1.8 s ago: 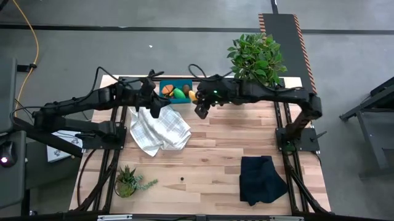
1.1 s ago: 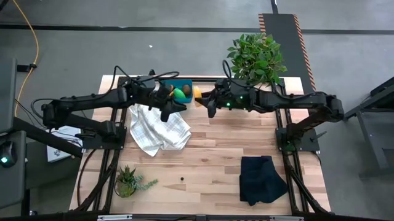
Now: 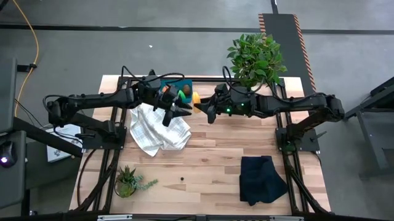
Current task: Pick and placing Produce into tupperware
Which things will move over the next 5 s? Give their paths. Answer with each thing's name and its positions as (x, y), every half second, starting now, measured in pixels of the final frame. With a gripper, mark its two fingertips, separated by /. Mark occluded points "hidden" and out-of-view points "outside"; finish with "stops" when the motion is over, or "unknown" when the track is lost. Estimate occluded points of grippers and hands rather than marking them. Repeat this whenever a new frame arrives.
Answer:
yellow toy banana: (196, 102) (196, 102) (196, 102) (196, 102) (196, 102) (196, 102) (196, 102) (195, 103) (190, 97) (183, 88) (172, 79)
robot's left gripper: (192, 109)/(191, 114) (195, 103)/(194, 113) (198, 103)/(196, 112) (199, 103)/(198, 111) (201, 105)/(200, 113) (201, 107)/(200, 111) (201, 107)/(200, 111) (201, 108)/(200, 112) (198, 107)/(198, 111) (185, 93)/(186, 96) (172, 83)/(175, 85)
robot's right gripper: (194, 104)/(197, 101) (195, 104)/(197, 101) (195, 104)/(197, 101) (194, 104)/(196, 101) (194, 104)/(196, 101) (194, 104)/(196, 101) (194, 105)/(197, 101) (193, 98)/(198, 93) (192, 104)/(193, 96) (204, 130)/(206, 124) (210, 128)/(213, 122)

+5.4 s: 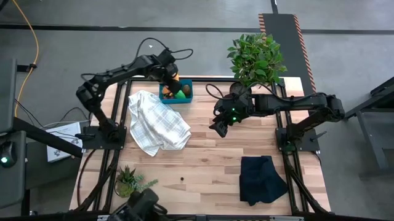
yellow toy banana: (175, 82) (176, 84) (178, 87) (179, 90) stops
robot's left gripper: (173, 86)/(176, 88) (173, 90)/(177, 93) (174, 90)/(178, 92) (177, 86)/(182, 90) (171, 77)/(174, 81) (163, 95)/(165, 98) (157, 112)/(158, 115) (155, 127)/(155, 131) (151, 128)/(152, 133) (157, 136)/(158, 142) (159, 140)/(161, 145)
robot's right gripper: (209, 128)/(213, 122) (209, 129)/(213, 123) (210, 129)/(213, 123) (209, 129)/(212, 122) (212, 131)/(215, 124) (218, 134)/(220, 130) (210, 127)/(211, 125) (189, 159)/(193, 152) (190, 170)/(193, 163) (191, 183)/(192, 175) (190, 183)/(191, 175)

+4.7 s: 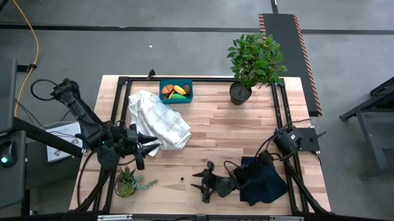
robot's right gripper: (191, 184)/(192, 176) (189, 181)/(190, 174) (187, 181)/(188, 173) (187, 183)/(187, 175) (185, 182)/(185, 174) (181, 187)/(181, 178) (180, 185)/(180, 177) stops

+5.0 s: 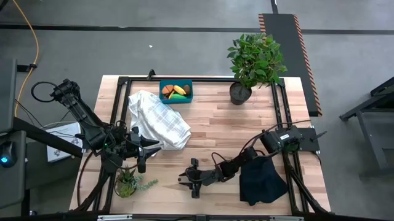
small dark berry: (179, 179) (179, 179) (179, 179) (179, 179) (179, 179) (177, 180) (173, 168) (170, 142) (170, 115) (177, 106) (179, 104)
robot's left gripper: (160, 143)/(161, 148) (160, 143)/(161, 148) (160, 143)/(161, 148) (160, 143)/(161, 148) (160, 143)/(161, 148) (160, 143)/(161, 148) (160, 143)/(161, 148) (160, 142)/(161, 148) (159, 140)/(160, 146) (155, 109)/(156, 116) (165, 101)/(166, 108)
robot's right gripper: (179, 183)/(179, 177) (179, 183)/(179, 176) (179, 183)/(179, 176) (179, 182)/(179, 177) (179, 181)/(179, 178) (179, 181)/(179, 179) (173, 172)/(173, 170) (170, 143)/(170, 141) (170, 112)/(171, 111) (178, 109)/(178, 109) (181, 103)/(181, 103)

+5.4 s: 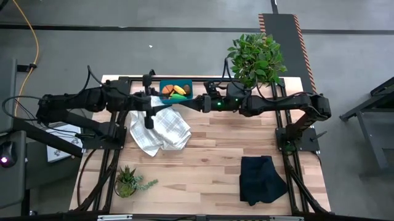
robot's left gripper: (172, 97)/(173, 105) (178, 99)/(178, 106) (180, 102)/(180, 109) (181, 102)/(181, 109) (181, 102)/(181, 110) (183, 103)/(182, 110) (183, 103)/(182, 110) (183, 105)/(182, 107) stops

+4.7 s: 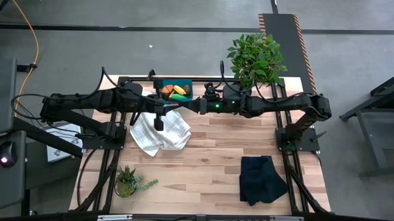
small dark berry: (179, 104) (180, 101) (173, 92) (166, 80) hidden hidden hidden hidden hidden hidden hidden
robot's left gripper: (182, 103)/(182, 106) (180, 101)/(180, 104) (174, 95)/(175, 98) (164, 77)/(165, 79) (166, 80)/(167, 82) (169, 86)/(170, 87) (170, 89)/(171, 90) (170, 90)/(172, 91) (171, 90)/(174, 93) (169, 79)/(170, 81) (143, 82)/(143, 83)
robot's right gripper: (181, 103)/(182, 102) (181, 100)/(182, 99) (184, 110)/(186, 110) (184, 120)/(187, 119) (184, 120)/(187, 119) (185, 121)/(188, 119) (185, 121)/(188, 120) (186, 122)/(189, 120) (186, 122)/(189, 120) (209, 97)/(210, 93) (232, 92)/(232, 92)

